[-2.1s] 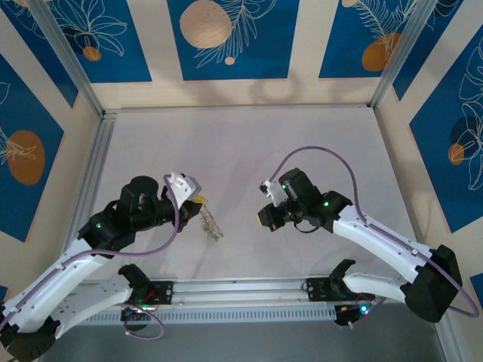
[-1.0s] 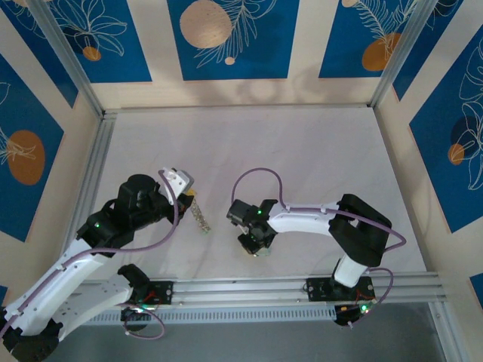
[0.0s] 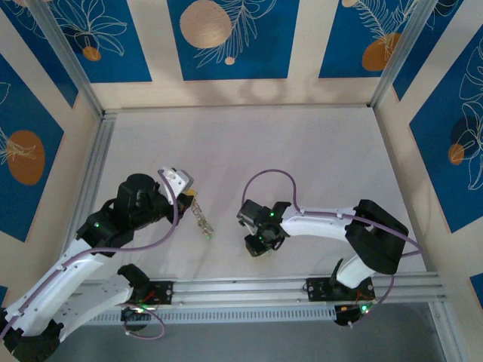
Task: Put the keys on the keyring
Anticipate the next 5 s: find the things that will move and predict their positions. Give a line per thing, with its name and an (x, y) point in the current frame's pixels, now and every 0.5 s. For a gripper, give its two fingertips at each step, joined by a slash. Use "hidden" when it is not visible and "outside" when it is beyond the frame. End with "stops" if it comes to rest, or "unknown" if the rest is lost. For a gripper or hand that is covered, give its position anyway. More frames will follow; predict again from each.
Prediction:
large metal keyring with tags: (202, 219) (201, 216) (211, 221) (220, 226) (219, 229) (219, 231) (224, 235) (229, 240) stops
key with pale green tag: (263, 252) (263, 252) (252, 240) (242, 230) (233, 224) (224, 218) (237, 212) (256, 207) (278, 205) (294, 205) (296, 207)
robot's left gripper: (193, 192)/(193, 192) (193, 192)/(193, 192) (198, 195)/(198, 195) (213, 205)/(213, 205) (217, 209)/(217, 209) (217, 208)/(217, 208) (218, 206)/(218, 206) (213, 201)/(216, 205) (234, 207)/(240, 216) (247, 230)/(253, 240) (250, 230)/(256, 240)
robot's right gripper: (254, 250)/(259, 247) (256, 250)/(258, 249) (249, 245)/(249, 245) (244, 221)/(244, 221) (223, 216)/(223, 215) (222, 211)/(222, 211) (226, 203)/(226, 203) (257, 205)/(257, 205) (287, 204)/(287, 205) (298, 203)/(298, 203) (300, 204)/(300, 204)

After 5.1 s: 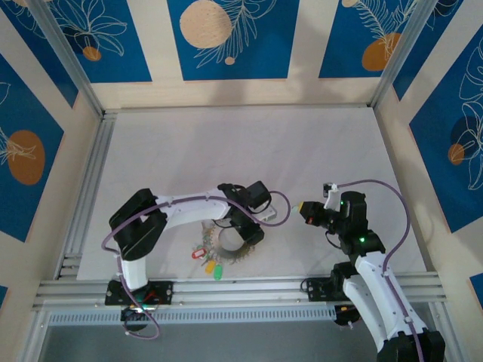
large metal keyring with tags: (229, 240) (229, 240) (229, 240) (229, 240) (229, 240) (229, 240) (229, 240) (228, 241) (240, 243) (233, 239) (248, 252)
key with pale green tag: (297, 207) (297, 209) (296, 211) (296, 211) (296, 211) (296, 211) (296, 211) (296, 211) (285, 211) (257, 226) (251, 228)
robot's left gripper: (250, 231)/(257, 240) (248, 238)/(255, 245) (234, 247)/(241, 254) (231, 250)/(236, 256) (232, 253)/(237, 258) (232, 256)/(237, 261) (232, 259)/(236, 263) (230, 258)/(230, 258) (232, 235)/(232, 235) (240, 224)/(240, 224) (244, 225)/(244, 225)
robot's right gripper: (300, 205)/(300, 205) (300, 205)/(300, 205) (300, 207)/(300, 207) (300, 208)/(300, 208) (300, 208)/(300, 208) (300, 208)/(300, 208) (300, 208)/(300, 208) (300, 208)/(300, 208) (289, 204)/(290, 204) (257, 224)/(257, 224) (250, 226)/(250, 225)

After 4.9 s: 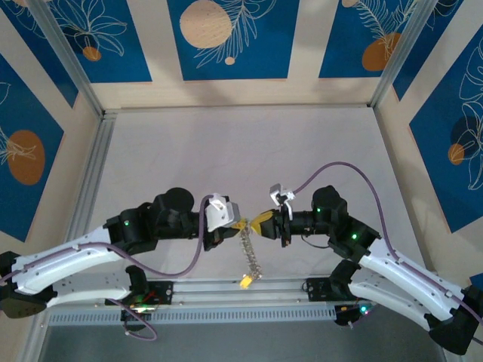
large metal keyring with tags: (250, 253) (243, 248) (238, 245) (238, 239) (234, 232) (225, 227) (223, 224) (220, 227) (224, 236) (228, 247) (227, 251)
key with pale green tag: (251, 228) hidden hidden hidden (264, 224) (277, 227) (273, 236) (274, 246) (272, 244) hidden hidden
robot's left gripper: (245, 224)/(245, 224) (245, 227)/(245, 227) (246, 224)/(246, 224) (247, 224)/(247, 224) (233, 208)/(233, 208) (218, 205)/(218, 205) (210, 206)/(210, 206) (208, 208)/(208, 208) (217, 214)/(217, 214) (226, 224)/(226, 224) (233, 232)/(233, 232)
robot's right gripper: (251, 224)/(251, 224) (247, 234)/(247, 234) (246, 235)/(246, 235) (249, 233)/(249, 233) (267, 217)/(267, 217) (282, 225)/(282, 225) (274, 231)/(274, 231) (274, 239)/(275, 239) (272, 238)/(277, 238) (252, 233)/(254, 227) (237, 232)/(238, 225)

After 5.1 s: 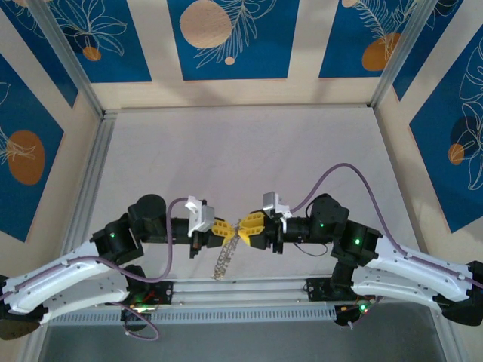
large metal keyring with tags: (227, 251) (226, 252) (229, 256) (227, 253) (241, 248) (242, 250) (243, 251) (244, 253) (240, 248) (221, 249) (245, 244)
robot's left gripper: (234, 232)/(234, 232) (235, 231)/(235, 231) (236, 232)/(236, 232) (235, 233)/(235, 233) (224, 224)/(224, 231) (231, 224)/(232, 233) (232, 226)/(232, 234) (232, 230)/(232, 230) (233, 228)/(233, 228) stops
robot's right gripper: (239, 232)/(240, 225) (239, 239)/(239, 232) (238, 238)/(238, 234) (237, 236)/(237, 236) (244, 229)/(244, 229) (240, 228)/(241, 228) (238, 230)/(238, 230) (237, 233)/(237, 229) (244, 234)/(245, 229) (233, 233)/(234, 229) (247, 238)/(249, 226)

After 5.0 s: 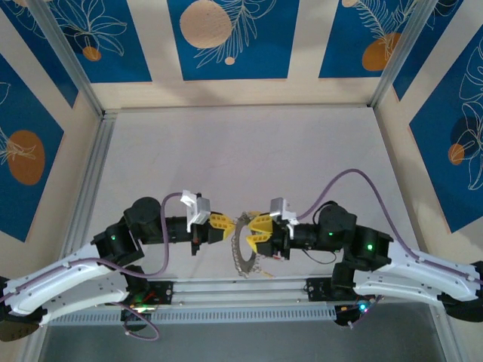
large metal keyring with tags: (245, 244) (235, 249) (248, 250) (246, 250) (235, 247) (236, 248) (238, 250) (238, 251) (233, 250) (236, 250) (244, 254)
robot's right gripper: (246, 238)/(248, 226) (247, 234)/(249, 223) (243, 229)/(244, 224) (245, 228)/(245, 228) (242, 226)/(242, 226) (241, 227)/(241, 227) (240, 230)/(240, 230) (248, 236)/(249, 219) (253, 235)/(254, 221) (248, 236)/(247, 222) (245, 237)/(244, 223)

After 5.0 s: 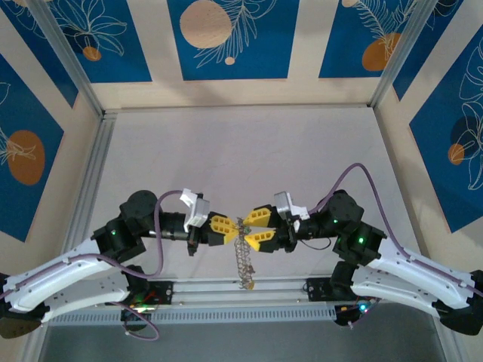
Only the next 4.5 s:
large metal keyring with tags: (244, 254) (241, 252) (239, 248) (237, 246) (234, 247) (231, 248) (231, 252) (240, 252) (239, 250) (235, 250)
robot's left gripper: (237, 230)/(237, 230) (238, 230)/(238, 230) (233, 222)/(233, 229) (236, 227)/(236, 235) (236, 226)/(236, 235) (234, 222)/(234, 233) (232, 218)/(234, 228) (236, 231)/(236, 231) (235, 228)/(235, 228) (234, 225)/(234, 225)
robot's right gripper: (245, 237)/(243, 223) (241, 230)/(241, 229) (242, 223)/(242, 223) (240, 229)/(240, 229) (240, 229)/(240, 229) (239, 228)/(239, 228) (237, 230)/(237, 230) (238, 232)/(238, 232) (240, 235)/(241, 218) (249, 235)/(251, 221)

